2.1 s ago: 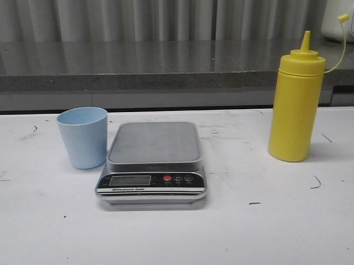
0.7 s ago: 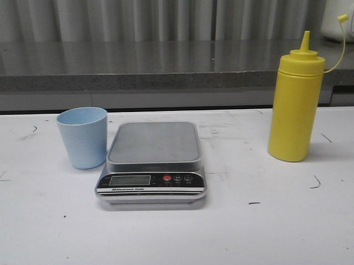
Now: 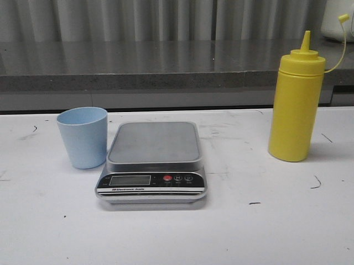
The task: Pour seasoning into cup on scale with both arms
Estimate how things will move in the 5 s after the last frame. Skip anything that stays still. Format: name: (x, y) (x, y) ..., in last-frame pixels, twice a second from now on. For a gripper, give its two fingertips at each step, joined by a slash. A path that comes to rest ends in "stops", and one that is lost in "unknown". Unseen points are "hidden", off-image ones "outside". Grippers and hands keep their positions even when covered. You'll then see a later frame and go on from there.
light blue cup: (84, 137) (84, 137) (84, 137) (84, 137) (84, 137) (83, 137) (93, 133) (120, 124) (146, 116) (161, 111) (161, 112)
robot's left gripper: outside outside outside outside (18, 98)/(51, 99) (53, 134)/(75, 135) (66, 121)/(68, 121) (110, 73)/(111, 73) (148, 77)/(149, 77) (148, 99)/(149, 99) (132, 77)/(154, 80)

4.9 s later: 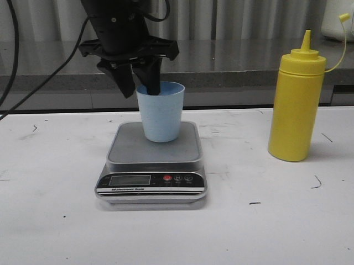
robot's left gripper: (136, 91)/(156, 93) (100, 2)/(126, 2) outside outside outside stops
robot's right gripper: outside outside outside outside outside outside (352, 90)/outside (311, 115)/(350, 112) (288, 131)/(324, 130) (277, 124)/(310, 123) (265, 108)/(296, 106)

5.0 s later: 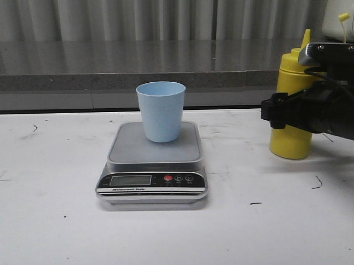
yellow squeeze bottle: (297, 100) (295, 100) (290, 77) (268, 50) (241, 38) (232, 33) (236, 25) (246, 12) (274, 26) (302, 41) (295, 71)
robot's right gripper: (265, 108)/(296, 106) (264, 109)/(291, 107) (284, 89)/(309, 74) (245, 62)/(258, 37) (234, 60)/(228, 30) (233, 43)/(222, 14) (234, 47)/(224, 18) (245, 22)/outside (282, 9)/outside (296, 57)/(324, 42) (261, 97)/(286, 89)

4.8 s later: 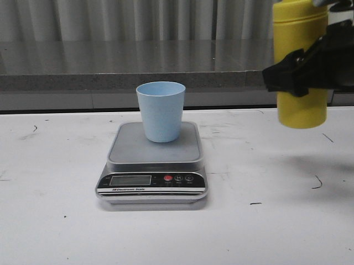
yellow squeeze bottle: (301, 60) (285, 88) (279, 100) (281, 101) (284, 102) stops
robot's right gripper: (268, 78)/(293, 69) (253, 105)/(276, 98) (250, 111)/(273, 105) (255, 116)/(283, 110) (296, 115)/(332, 114) outside outside stops

